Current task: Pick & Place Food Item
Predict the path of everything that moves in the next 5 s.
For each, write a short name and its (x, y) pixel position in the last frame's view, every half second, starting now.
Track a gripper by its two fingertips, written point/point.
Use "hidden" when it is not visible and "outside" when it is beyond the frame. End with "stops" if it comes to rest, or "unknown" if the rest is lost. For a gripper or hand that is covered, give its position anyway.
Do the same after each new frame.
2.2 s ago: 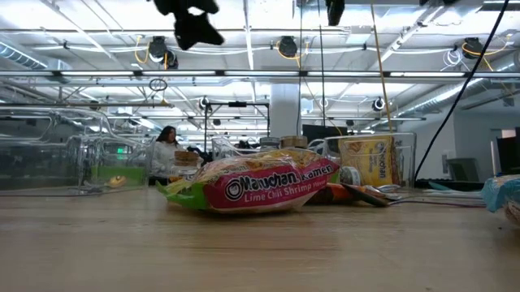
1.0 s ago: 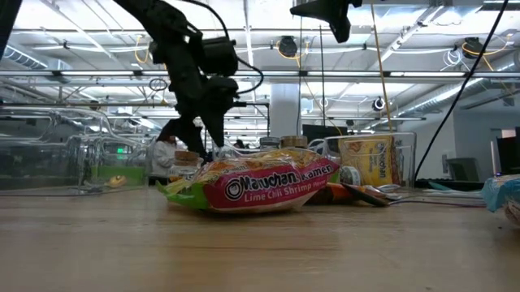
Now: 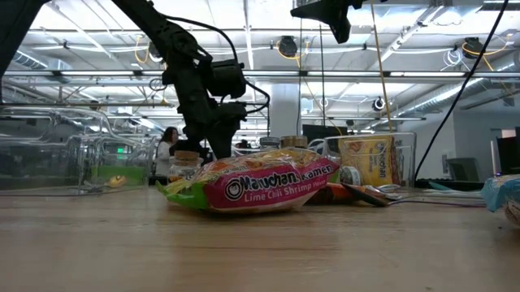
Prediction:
orange chicken ramen packet: hidden hidden hidden hidden (221, 133) (194, 162) (176, 182) stops
robot's left gripper: (212, 180)/(229, 170) (214, 179)/(231, 167) (219, 175)/(225, 171) (223, 172)/(223, 172) (216, 137)/(216, 137) (217, 79)/(217, 79) (218, 75)/(218, 75) (214, 82)/(215, 80) (194, 133)/(198, 122) (187, 167)/(190, 161) (182, 181)/(186, 172)
robot's right gripper: outside/(291, 14) outside/(291, 14) outside/(291, 14) outside/(291, 14) outside/(291, 13) outside/(287, 10) outside/(283, 30) stops

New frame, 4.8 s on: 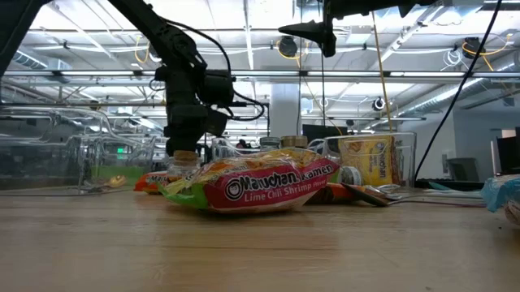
orange chicken ramen packet: (176, 182) (176, 179) (181, 176) (197, 146) (234, 85) (255, 56) (257, 53) (259, 51) stops
robot's left gripper: (183, 179)/(187, 172) (180, 179)/(182, 174) (182, 171)/(182, 171) (192, 135)/(192, 135) (223, 64)/(223, 64) (239, 41)/(239, 41) stops
robot's right gripper: outside/(279, 30) outside/(279, 31) outside/(280, 32) outside/(280, 33) outside/(277, 9) outside/(280, 21) (273, 12)/(278, 42) (275, 24)/(281, 50) (277, 30)/(279, 41) (278, 33)/(278, 37) (278, 35)/(278, 35)

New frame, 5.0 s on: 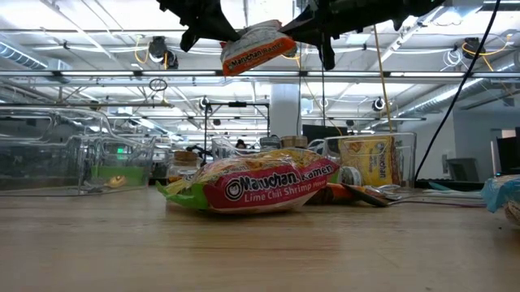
orange chicken ramen packet: (258, 48) (258, 48) (262, 50) (292, 36) (336, 43) (309, 50) (282, 57) (263, 46) (248, 35) (245, 26) (242, 22)
robot's left gripper: (240, 39)/(240, 39) (239, 41)/(243, 29) (242, 39)/(247, 19) (239, 42)/(242, 22) (239, 38)/(239, 17) (237, 41)/(238, 19) (241, 39)/(248, 27) (230, 13)/(242, 14) (233, 4)/(245, 7) outside/(253, 6) outside/(249, 5)
robot's right gripper: (278, 35)/(278, 35) (278, 33)/(278, 33) (280, 29)/(280, 29) (300, 10)/(300, 10) (338, 16)/(338, 17) (336, 40)/(336, 40) (285, 34)/(285, 34) (262, 32)/(262, 32) (257, 18)/(257, 18) (254, 7)/(254, 7) (252, 3)/(252, 3)

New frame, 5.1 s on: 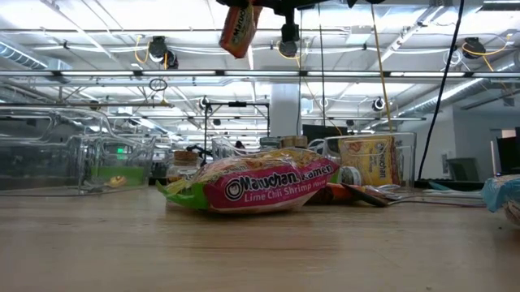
orange chicken ramen packet: (241, 21) (239, 20) (240, 22) (240, 23) (240, 24) (240, 25) (240, 26) (237, 21) (241, 21) (249, 27) (251, 30)
robot's left gripper: outside/(249, 1) outside outside outside outside outside outside outside outside (249, 1)/(249, 0) (250, 1)/(250, 0)
robot's right gripper: (252, 3)/(252, 3) (252, 4)/(252, 4) (252, 3)/(252, 3) (252, 3)/(252, 3) (251, 3)/(251, 3) outside/(251, 4) outside/(253, 6) outside outside outside outside

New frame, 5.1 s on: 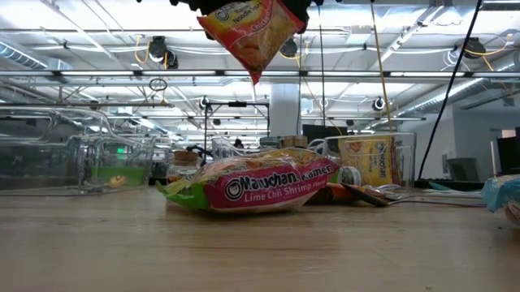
orange chicken ramen packet: (251, 30) (251, 30) (249, 24) (255, 32) (280, 46) (321, 59) (351, 83) (366, 102) (367, 118) (367, 135) (368, 148)
robot's left gripper: (250, 1)/(250, 0) (250, 1)/(250, 0) (250, 1)/outside (252, 13)/(252, 1) (246, 18)/outside (238, 25)/(238, 6) (232, 36)/(232, 18) (230, 40)/(230, 22) stops
robot's right gripper: outside/(264, 1) outside/(267, 5) (270, 7)/(270, 8) (270, 8)/(270, 8) (289, 15)/(289, 15) (323, 27)/(323, 27) (350, 59)/(350, 59) (365, 82)/(365, 82) (362, 105)/(362, 105) (364, 113)/(364, 113) (363, 118)/(363, 118)

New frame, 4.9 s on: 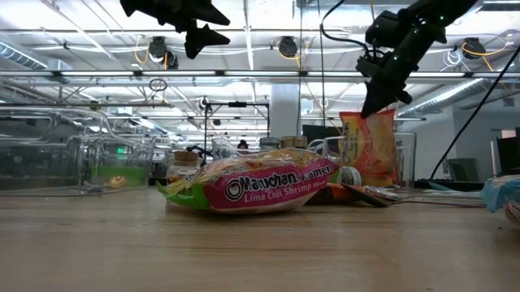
orange chicken ramen packet: (368, 148) (368, 150) (369, 152) (368, 154) (368, 160) stops
robot's left gripper: (230, 41)/(229, 23) (230, 41)/(229, 23) (230, 41)/(229, 24) (230, 41)/(229, 23) (230, 41)/(230, 23) (230, 43)/(230, 26) (227, 53)/(231, 40) (227, 53)/(231, 40) (229, 51)/(232, 38) (229, 50)/(233, 38) (234, 41)/(238, 28)
robot's right gripper: (362, 116)/(362, 116) (364, 120)/(364, 120) (364, 120)/(364, 120) (358, 127)/(358, 127) (359, 127)/(359, 127) (353, 118)/(359, 120) (329, 39)/(332, 49) outside/(307, 12) (282, 9)/(282, 22) (292, 20)/(291, 30) (297, 32)/(296, 42)

